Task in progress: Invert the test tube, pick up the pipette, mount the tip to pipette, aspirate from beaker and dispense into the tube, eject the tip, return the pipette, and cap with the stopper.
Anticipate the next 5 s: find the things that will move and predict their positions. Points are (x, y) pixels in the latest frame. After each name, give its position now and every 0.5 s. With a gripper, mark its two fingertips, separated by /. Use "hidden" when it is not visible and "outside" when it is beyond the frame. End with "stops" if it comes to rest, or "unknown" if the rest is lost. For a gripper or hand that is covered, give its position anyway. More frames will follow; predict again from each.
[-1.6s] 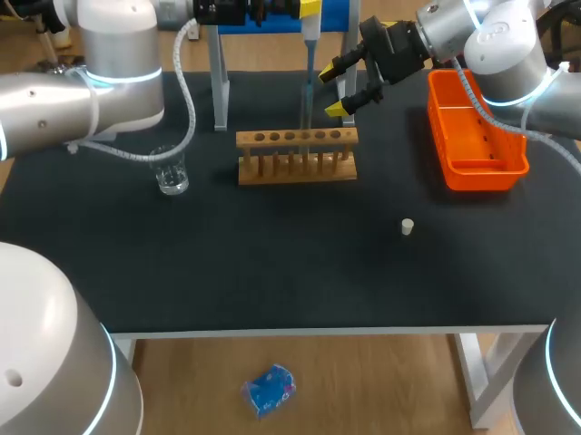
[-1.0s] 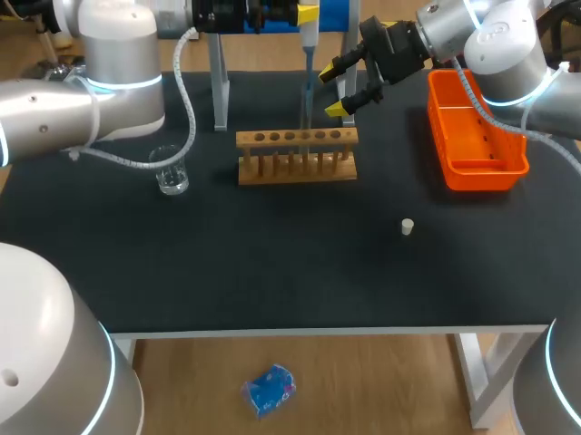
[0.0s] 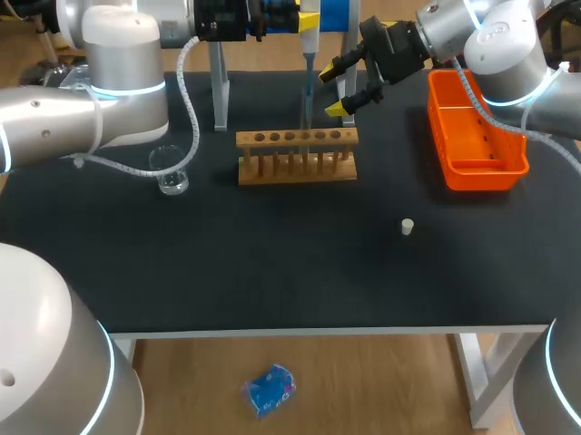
robot's right gripper: (324, 113)/(318, 83) (324, 113)/(318, 83) (324, 112)/(318, 82) (348, 79)/(341, 47) (369, 34)/outside (370, 29)/outside outside outside outside outside outside

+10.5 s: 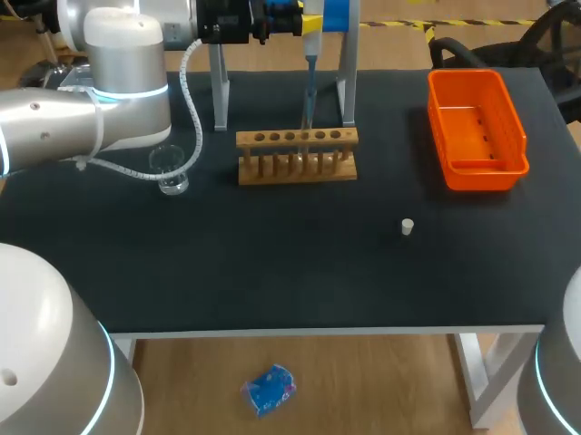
robot's right gripper: outside (409, 14)/outside (399, 39)/(384, 12) (383, 90)/(370, 60) (375, 105)/(362, 75) (372, 105)/(359, 72) (363, 115)/(351, 82) (350, 117)/(341, 86) stops

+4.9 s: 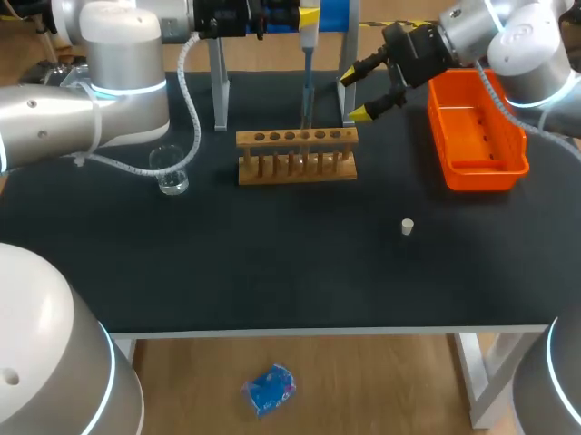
white and blue pipette: (310, 24) (311, 20) (311, 15) (311, 7) (314, 5) (315, 3) (321, 2) (341, 2) (361, 3) (364, 27) (363, 54)
robot's left gripper: (317, 3)/(319, 10) outside/(320, 5) outside outside outside outside outside outside outside outside/(383, 10) (377, 6)/(380, 17)
robot's right gripper: (347, 118)/(339, 87) (347, 118)/(339, 87) (347, 118)/(339, 87) (347, 118)/(339, 87) (347, 118)/(339, 87) (347, 118)/(339, 87) (347, 118)/(339, 87) (349, 114)/(341, 83) (383, 101)/(373, 67) (404, 124)/(390, 87) (406, 130)/(394, 92)

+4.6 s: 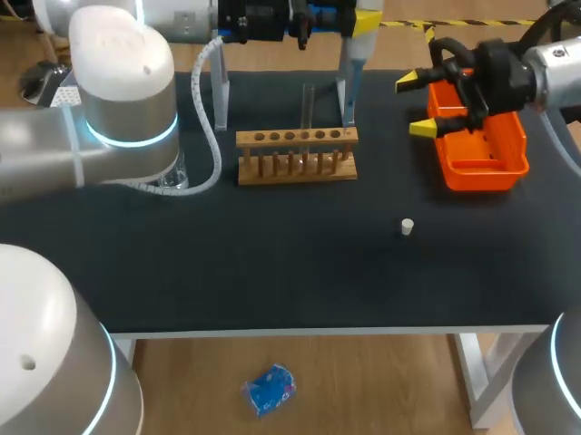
white and blue pipette: (364, 33) (363, 60) (362, 87) (361, 110) (359, 113) (352, 123) (350, 128) (352, 133) stops
robot's left gripper: (378, 3)/(381, 15) (377, 6)/(380, 17) (382, 47)/(384, 59) (373, 86)/(375, 97) (372, 86)/(374, 98) (362, 103)/(364, 113) (360, 106)/(362, 116) (364, 111)/(366, 121) stops
robot's right gripper: (406, 127)/(393, 90) (406, 130)/(394, 92) (413, 148)/(398, 111) (399, 177)/(384, 139) (398, 177)/(384, 138) (382, 163)/(370, 123) (369, 166)/(358, 127) (353, 160)/(343, 122) (344, 149)/(339, 129) (338, 147)/(334, 131) (338, 144)/(335, 134)

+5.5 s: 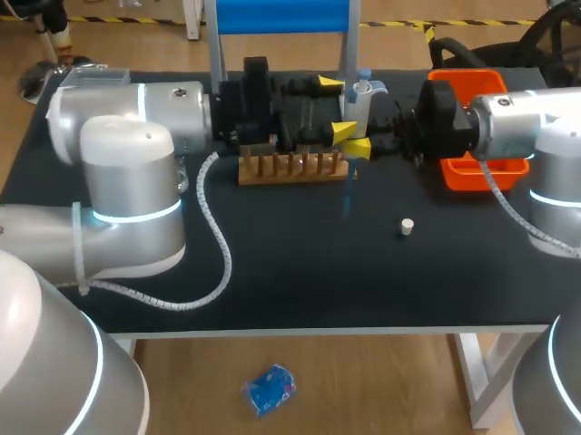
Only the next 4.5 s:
white and blue pipette: (355, 138) (400, 120) (459, 81) (497, 70) (529, 60) (527, 56) stops
robot's left gripper: (344, 89)/(354, 122) (326, 88)/(343, 127) (326, 88)/(344, 127) (326, 88)/(344, 127) (326, 88)/(344, 127) (326, 88)/(344, 127) (328, 85)/(346, 125) (367, 30)/(384, 72) (417, 1)/(435, 35) outside/(466, 30)
robot's right gripper: (340, 144)/(337, 134) (385, 127)/(382, 116) (445, 87)/(443, 76) (493, 64)/(492, 54) (514, 63)/(515, 53) (511, 59)/(512, 50) stops

